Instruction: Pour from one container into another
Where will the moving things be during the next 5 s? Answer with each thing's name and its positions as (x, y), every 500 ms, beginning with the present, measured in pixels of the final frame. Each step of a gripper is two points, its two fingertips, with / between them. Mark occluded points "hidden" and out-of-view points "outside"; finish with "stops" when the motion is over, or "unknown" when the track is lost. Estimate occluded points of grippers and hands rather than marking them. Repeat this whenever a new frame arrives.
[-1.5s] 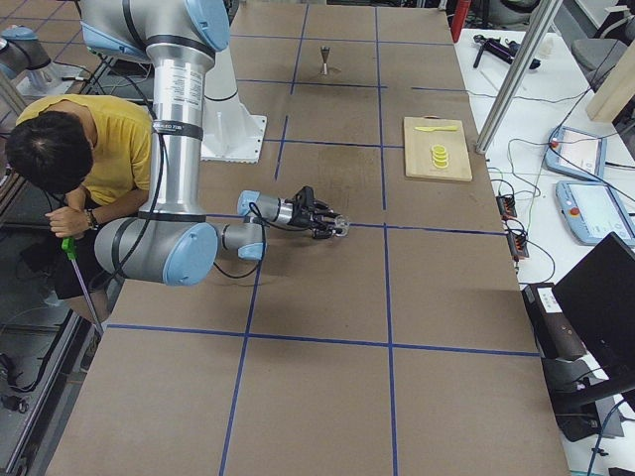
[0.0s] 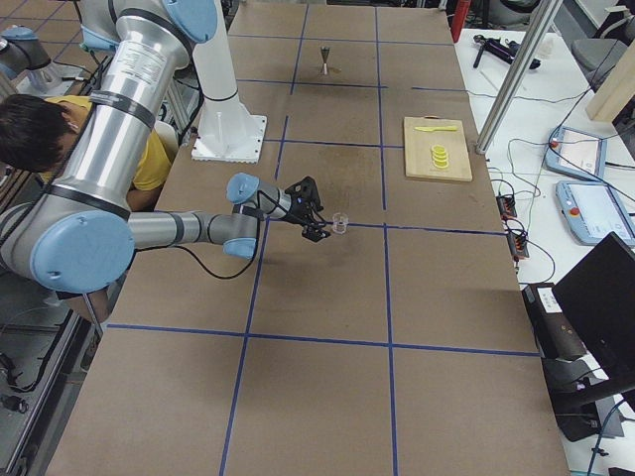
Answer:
robot's left gripper: outside/(361, 1) outside/(357, 3) outside/(357, 5) outside/(356, 3) outside outside outside/(335, 0) outside/(338, 1) outside/(342, 1) outside/(345, 5) outside/(346, 7)
robot's right gripper: (323, 211)/(330, 235) (346, 232)/(354, 258) (347, 257)/(354, 287) (335, 263)/(336, 295) (334, 261)/(335, 293) (331, 264)/(332, 297) (330, 264)/(331, 296) (330, 260)/(332, 292) (334, 252)/(338, 282) (337, 248)/(342, 278) (341, 244)/(346, 274)

